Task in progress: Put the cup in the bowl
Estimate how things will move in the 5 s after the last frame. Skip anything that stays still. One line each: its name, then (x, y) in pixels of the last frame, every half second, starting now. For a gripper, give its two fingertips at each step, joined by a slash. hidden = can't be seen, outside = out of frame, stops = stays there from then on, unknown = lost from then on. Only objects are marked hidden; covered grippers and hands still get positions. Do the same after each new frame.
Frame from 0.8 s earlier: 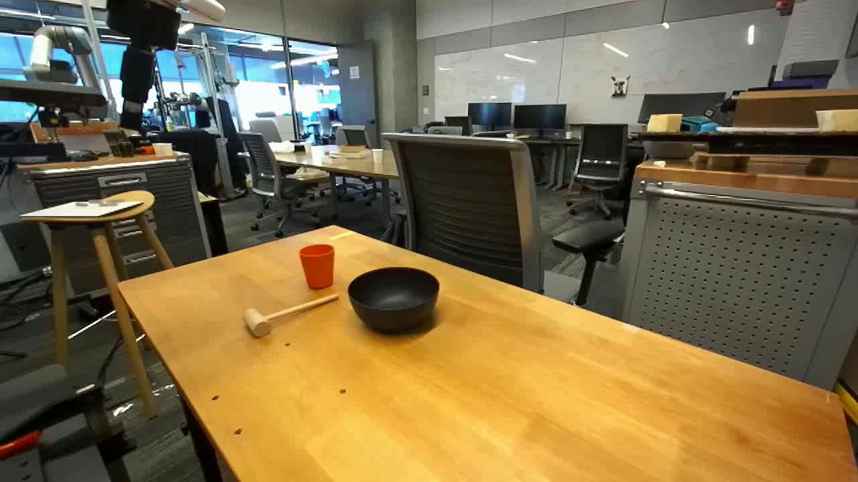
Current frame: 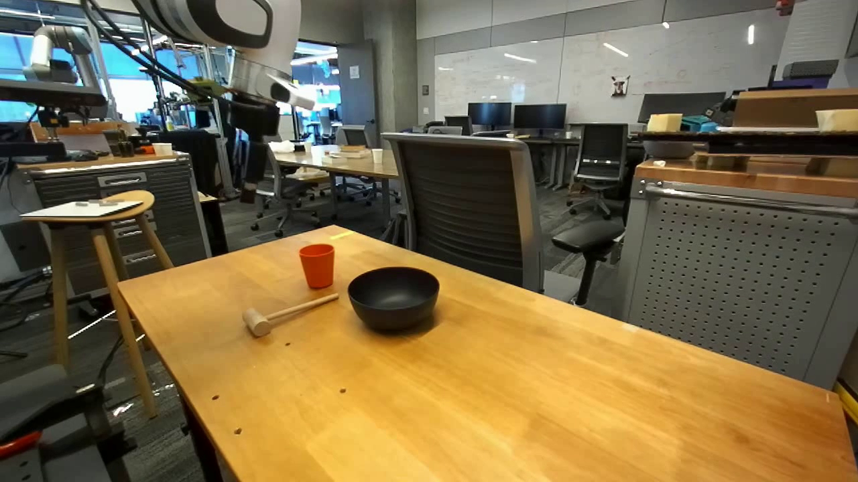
orange plastic cup: (318, 266) (318, 266) (317, 266) (316, 266) (318, 265) (330, 247) (346, 217) (351, 204) (356, 230) (361, 257) (367, 279)
gripper: (246, 202)/(239, 189) (301, 246)/(291, 231) (325, 262)/(314, 251) (330, 267)/(323, 258) (323, 267)/(321, 265) (331, 258)/(330, 257) (349, 211)/(349, 210) (340, 205)/(341, 204) (336, 247)/(338, 245) (344, 268)/(346, 266) (353, 287)/(355, 285)

